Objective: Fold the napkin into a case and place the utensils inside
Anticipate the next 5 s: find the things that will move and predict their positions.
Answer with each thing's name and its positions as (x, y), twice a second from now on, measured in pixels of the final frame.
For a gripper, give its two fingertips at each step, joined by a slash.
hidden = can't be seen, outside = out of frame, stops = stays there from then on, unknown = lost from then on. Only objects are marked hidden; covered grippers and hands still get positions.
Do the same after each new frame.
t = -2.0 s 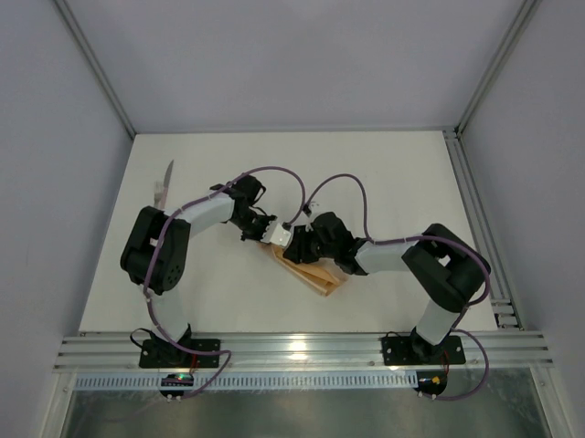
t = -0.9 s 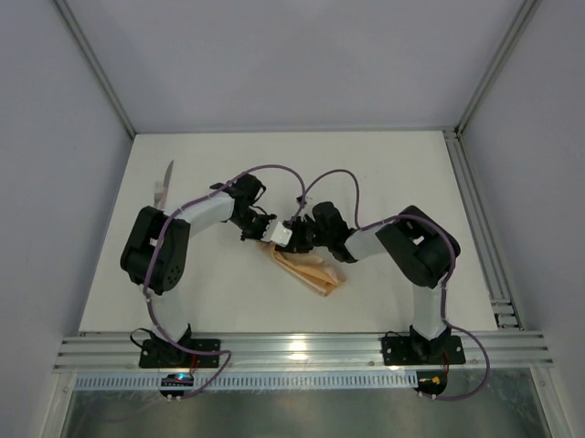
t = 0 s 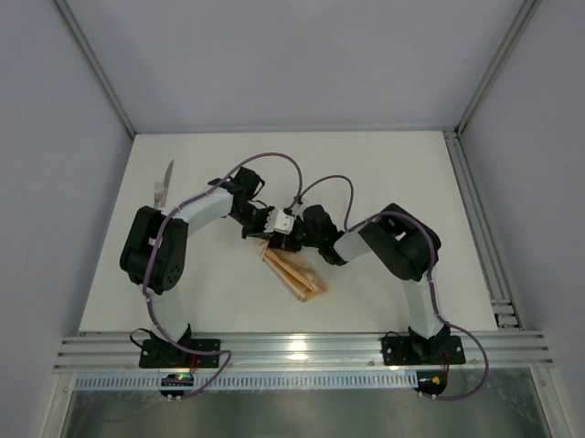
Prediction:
peach cloth napkin: (292, 267) (291, 263) (289, 258) (288, 257) (287, 255) (290, 252) (296, 248) (296, 248) (295, 247) (292, 250) (289, 252)
robot's left gripper: (269, 240)/(269, 240) (265, 221)/(267, 228) (249, 242)/(257, 249) (257, 237)/(264, 242) (261, 238)/(261, 238) stops
robot's right gripper: (266, 244)/(266, 244) (268, 238)/(268, 238) (270, 233)/(270, 233) (271, 231)/(271, 231) (269, 230)/(269, 230) (266, 224)/(266, 224) (264, 224)/(264, 224) (267, 225)/(271, 227) (274, 237)/(281, 237) (283, 241)/(291, 239) (278, 251)/(278, 251)

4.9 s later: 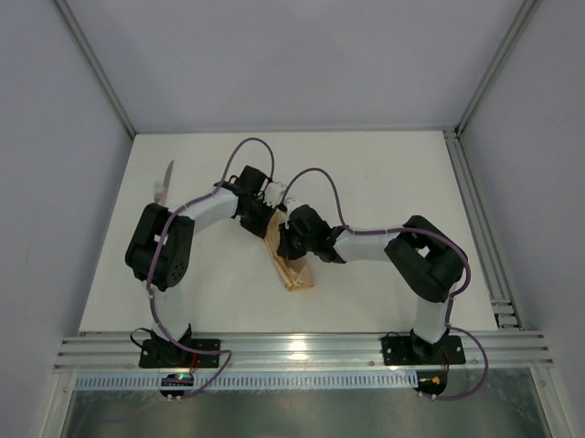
robot's left gripper: (265, 237)/(265, 237) (265, 237)/(265, 237) (266, 235)/(267, 236) (255, 223)/(255, 223) (267, 216)/(269, 217) (271, 223)/(272, 224) stops
robot's right gripper: (279, 252)/(279, 252) (274, 246)/(274, 246) (274, 250)/(274, 250) (273, 249)/(273, 249) (273, 250)/(273, 249) (270, 251)/(279, 248) (286, 230)/(301, 227) (288, 238)/(298, 239) (282, 235)/(288, 237) (284, 237)/(284, 237) (289, 238)/(289, 238)

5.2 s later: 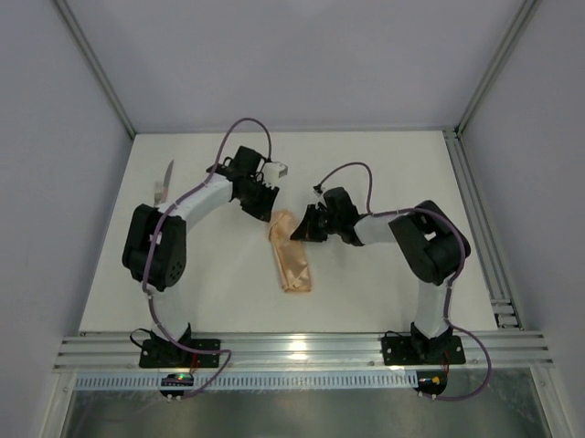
peach cloth napkin: (290, 252) (303, 246) (338, 250) (364, 247) (351, 249) (321, 251) (315, 252) (309, 254) (306, 255) stops
robot's left gripper: (265, 218)/(270, 221) (255, 213)/(260, 216) (242, 206)/(246, 207) (235, 202)/(240, 204) (229, 200)/(234, 202) (223, 199)/(229, 200) (222, 200)/(229, 201) (261, 213)/(269, 218) (281, 229)/(289, 234) (281, 232)/(282, 233) (279, 232)/(281, 233)
robot's right gripper: (292, 238)/(293, 238) (303, 230)/(303, 230) (334, 234)/(334, 233) (369, 225)/(369, 225) (338, 244)/(338, 243) (301, 249)/(302, 248) (263, 269)/(273, 252) (302, 264)/(317, 254) (327, 285)/(336, 281) (326, 294)/(329, 292) (331, 294)/(336, 292)

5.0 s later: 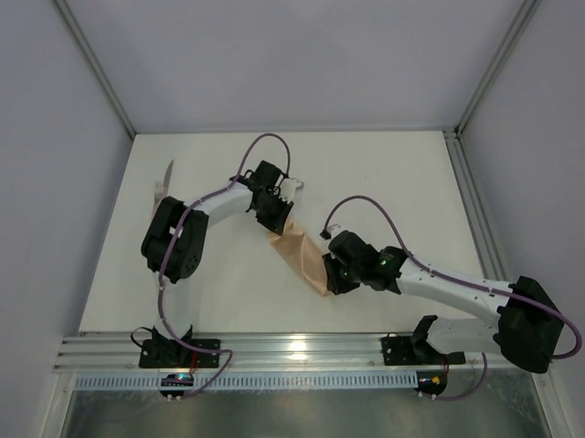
pink-handled fork: (154, 212) (154, 212) (154, 212) (154, 212) (154, 212) (151, 214) (149, 211) (183, 208) (257, 242) (270, 269) (274, 277)
robot's left gripper: (279, 232)/(281, 233) (278, 231)/(282, 234) (271, 226)/(281, 233) (213, 176)/(236, 184) (134, 223)/(156, 221) (145, 228)/(155, 226) (149, 229)/(149, 229) (182, 211)/(182, 212) (249, 248)/(249, 248) (243, 265)/(243, 265) (253, 259)/(253, 259)
robot's right gripper: (328, 286)/(333, 284) (323, 281)/(326, 279) (321, 276)/(324, 275) (312, 248)/(322, 243) (308, 243)/(318, 238) (308, 243)/(318, 238) (300, 238)/(311, 233) (285, 204)/(296, 183) (295, 225)/(298, 204) (299, 241)/(304, 230) (307, 286)/(313, 280)

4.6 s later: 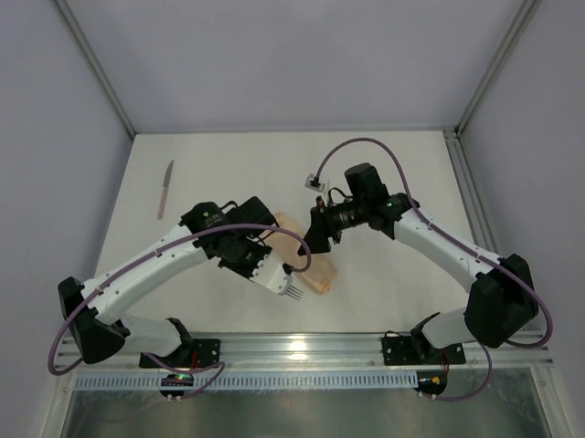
pink-handled fork: (267, 276) (277, 277) (284, 276) (293, 276) (313, 273) (325, 276) (328, 276) (329, 277) (326, 263) stops
robot's left gripper: (245, 263)/(244, 263) (254, 259)/(254, 259) (258, 257)/(258, 257) (267, 254)/(264, 259) (284, 220)/(282, 240) (279, 221)/(285, 233) stops
robot's right gripper: (298, 253)/(302, 243) (307, 286)/(313, 281) (302, 287)/(307, 284) (309, 289)/(309, 289) (338, 291)/(338, 291) (350, 297)/(350, 297) (352, 301)/(352, 301) (352, 298)/(352, 298) (349, 284)/(349, 284) (349, 280)/(349, 280) (353, 291)/(353, 291)

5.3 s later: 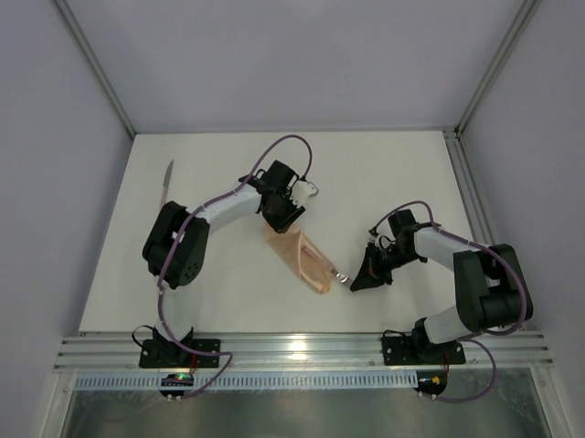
pink-handled fork: (328, 267) (316, 256) (308, 251) (303, 248) stops
pink-handled knife: (165, 189) (165, 189) (165, 189) (165, 189) (165, 189) (165, 189) (166, 189) (166, 189) (184, 200) (228, 229) (262, 260)
robot's left gripper: (280, 224)/(286, 232) (281, 225)/(286, 232) (277, 220)/(286, 229) (259, 212)/(269, 220) (260, 218)/(270, 225) (238, 193)/(253, 201) (152, 189)/(173, 189) (166, 197)/(168, 197) (180, 207)/(180, 207) (215, 230)/(215, 230) (242, 248)/(242, 248)
robot's right gripper: (351, 288)/(351, 288) (339, 276)/(339, 276) (331, 269)/(331, 269) (323, 269)/(323, 269) (319, 264)/(324, 269) (318, 246)/(342, 255) (323, 236)/(352, 236) (328, 238)/(355, 235) (321, 218)/(349, 208) (295, 196)/(307, 184) (275, 275)/(282, 266)

